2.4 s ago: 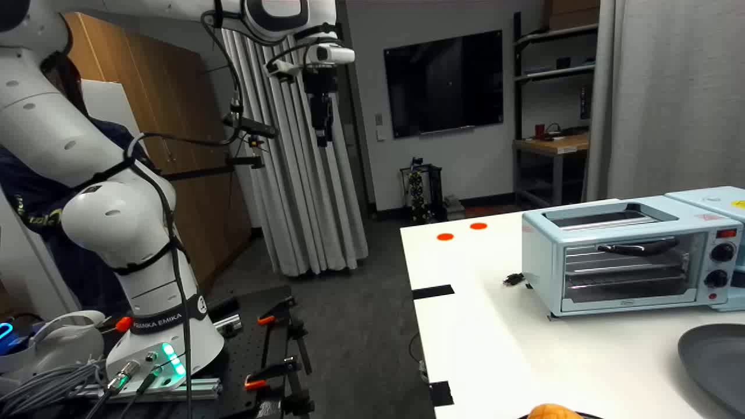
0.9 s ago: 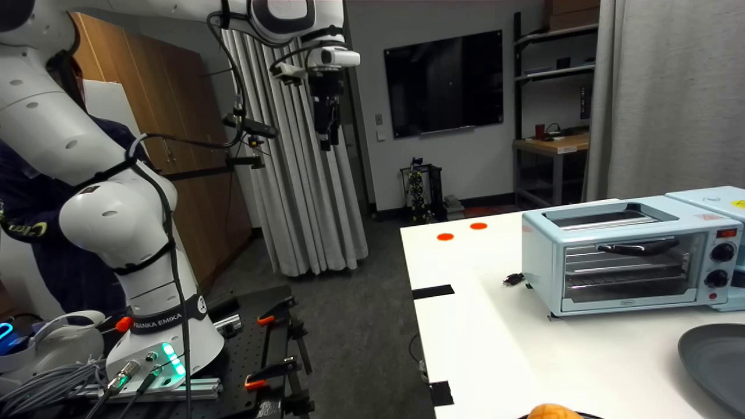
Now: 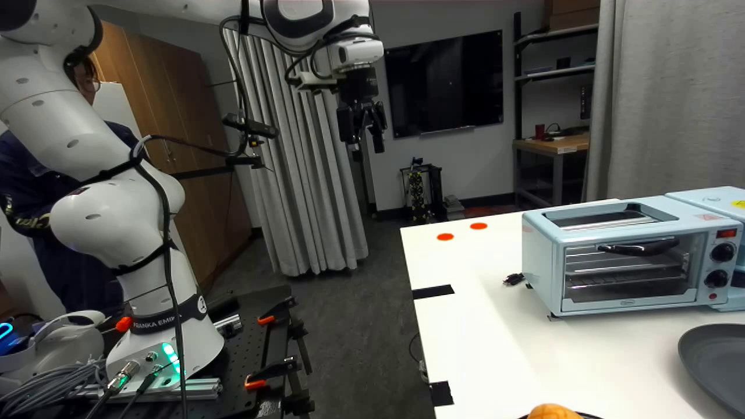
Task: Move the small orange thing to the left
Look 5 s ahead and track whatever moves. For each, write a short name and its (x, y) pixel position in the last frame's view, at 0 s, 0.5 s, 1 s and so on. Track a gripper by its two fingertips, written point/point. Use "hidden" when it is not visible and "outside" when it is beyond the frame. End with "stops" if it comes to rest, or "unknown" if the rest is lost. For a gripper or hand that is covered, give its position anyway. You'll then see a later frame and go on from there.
gripper: (361, 161)/(380, 153) (361, 164)/(380, 156) (363, 174)/(380, 167) (382, 193)/(407, 181) (418, 191)/(449, 176) (421, 189)/(452, 174) (435, 221)/(472, 206) (485, 255)/(533, 238) (500, 266)/(553, 249) (499, 280)/(554, 265) (513, 353)/(583, 342)

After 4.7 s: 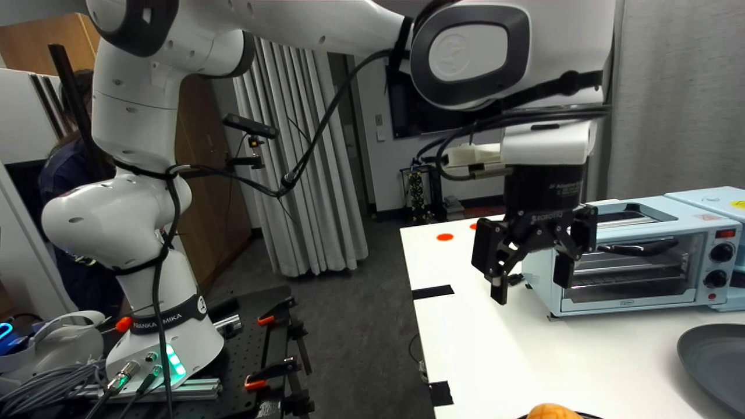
gripper: (501, 301)/(560, 287) (517, 375)/(592, 367) (523, 397)/(602, 393) (522, 398)/(601, 394) (518, 413)/outside outside outside outside outside outside outside

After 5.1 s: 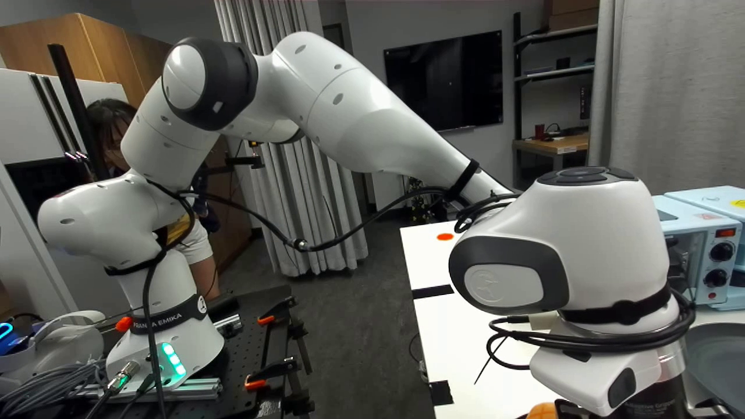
small orange disc: hidden hidden hidden hidden hidden (689, 417) (629, 386) (534, 339) (511, 328) (488, 317) (476, 316)
gripper: outside outside outside outside outside outside (587, 376)/(592, 373) (520, 326)/(523, 324) (494, 307)/(496, 305) (480, 307)/(481, 305) (472, 313)/(474, 312)

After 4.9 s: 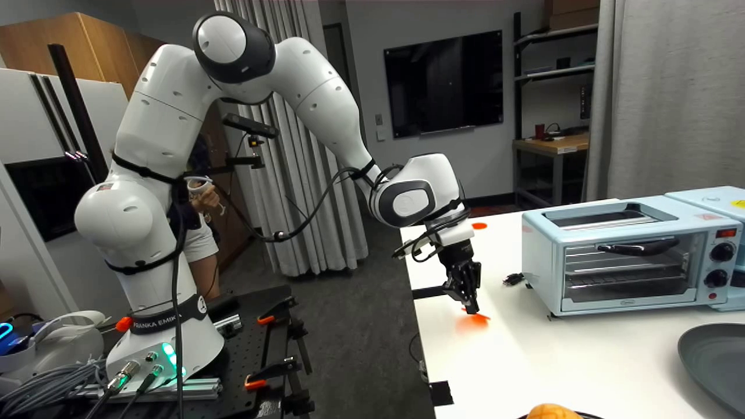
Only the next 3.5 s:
gripper: (472, 312)/(474, 311) (470, 322)/(474, 319) (466, 326)/(481, 313) (480, 323)/(497, 306) (504, 306)/(518, 294) (503, 283)/(516, 273) (483, 272)/(501, 260) (482, 273)/(500, 261)

